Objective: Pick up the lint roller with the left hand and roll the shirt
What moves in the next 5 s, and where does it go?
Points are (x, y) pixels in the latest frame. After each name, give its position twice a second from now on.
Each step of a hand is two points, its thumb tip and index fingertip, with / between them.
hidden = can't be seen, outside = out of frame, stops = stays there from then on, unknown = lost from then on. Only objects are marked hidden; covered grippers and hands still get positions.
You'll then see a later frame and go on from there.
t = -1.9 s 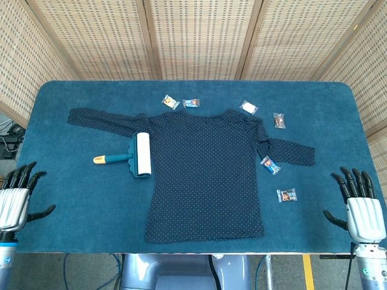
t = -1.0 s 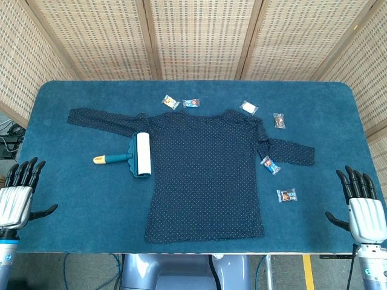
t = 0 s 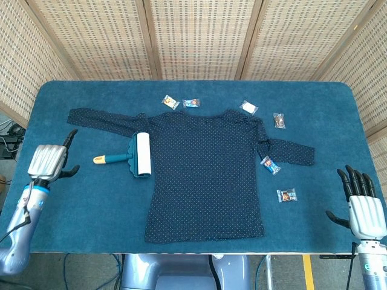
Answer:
left robot hand: (79, 166)/(77, 130) (99, 161)/(100, 140) (108, 160)/(110, 144) (111, 162)/(115, 142) (113, 166)/(115, 146) (115, 164)/(116, 145) (115, 164)/(116, 145) (119, 165)/(120, 147) (119, 166)/(121, 150) (118, 163)/(121, 146) (119, 162)/(122, 144)
right robot hand: (327, 211)/(337, 169) (330, 209)/(343, 167) (331, 208)/(346, 166) (331, 207)/(347, 166) (331, 207)/(348, 165) (333, 207)/(350, 165) (333, 207)/(351, 165) (334, 207)/(351, 165) (334, 206)/(353, 164) stops

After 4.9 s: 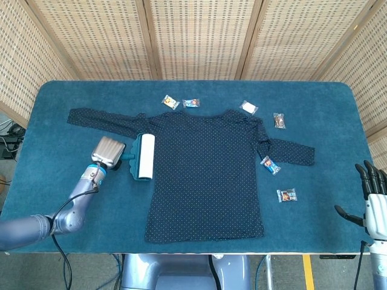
teal lint roller: (132, 156) (134, 158) (145, 159) (155, 160) (167, 162) (181, 162) (184, 164) (166, 164) (156, 165) (171, 167) (185, 168)
left robot hand: (120, 162)/(124, 146) (118, 164)/(114, 140) (122, 156)/(125, 140) (130, 152)/(137, 141) (142, 155)/(150, 142) (158, 157)/(166, 144) (162, 160)/(169, 146) (143, 160)/(150, 146) (131, 160)/(139, 147) (146, 162)/(155, 149) (160, 163)/(169, 150)
right robot hand: (335, 206)/(356, 164) (336, 205)/(357, 164) (336, 205)/(358, 163) (336, 205)/(358, 163) (336, 205)/(358, 163) (337, 204)/(360, 163) (338, 204)/(362, 162) (339, 204)/(363, 162) (339, 204)/(363, 162) (340, 203)/(364, 162) (341, 203)/(366, 162)

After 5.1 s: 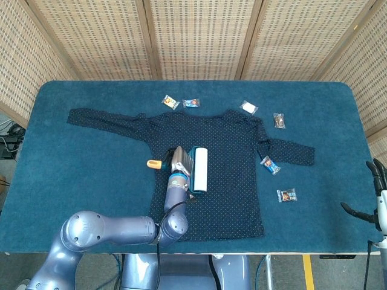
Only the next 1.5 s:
teal lint roller: (187, 168) (164, 158) (141, 159) (127, 160)
left robot hand: (163, 164)/(171, 150) (136, 156)/(141, 141) (119, 166)/(127, 145) (108, 171)/(119, 147)
right robot hand: (341, 203)/(366, 162) (339, 204)/(362, 163) (337, 205)/(360, 163) (336, 205)/(359, 164)

